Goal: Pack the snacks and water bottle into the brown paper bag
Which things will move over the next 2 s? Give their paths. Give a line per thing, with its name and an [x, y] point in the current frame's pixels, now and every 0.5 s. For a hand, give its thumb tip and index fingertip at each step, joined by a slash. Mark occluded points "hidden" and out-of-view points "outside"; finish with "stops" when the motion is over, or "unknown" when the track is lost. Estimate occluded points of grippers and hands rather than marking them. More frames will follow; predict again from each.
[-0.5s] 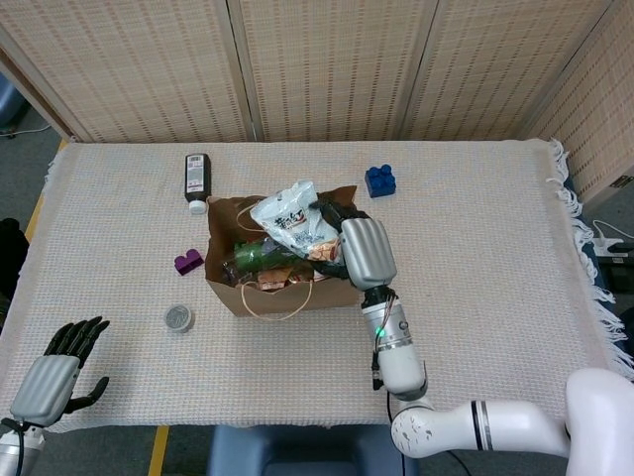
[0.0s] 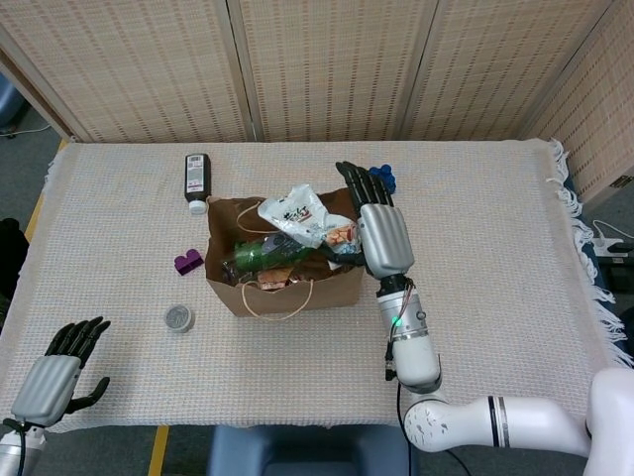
white and silver snack packet: [309, 222] [323, 215] [276, 218] [301, 240] [300, 241]
left robot hand: [107, 379]/[109, 321] [111, 380]/[114, 323] [106, 377]/[107, 320] [104, 377]/[106, 320] [96, 365]/[91, 309]
right robot hand: [320, 247]/[337, 164] [327, 243]/[346, 160] [272, 244]/[290, 157] [280, 236]/[303, 146] [393, 276]/[407, 190]

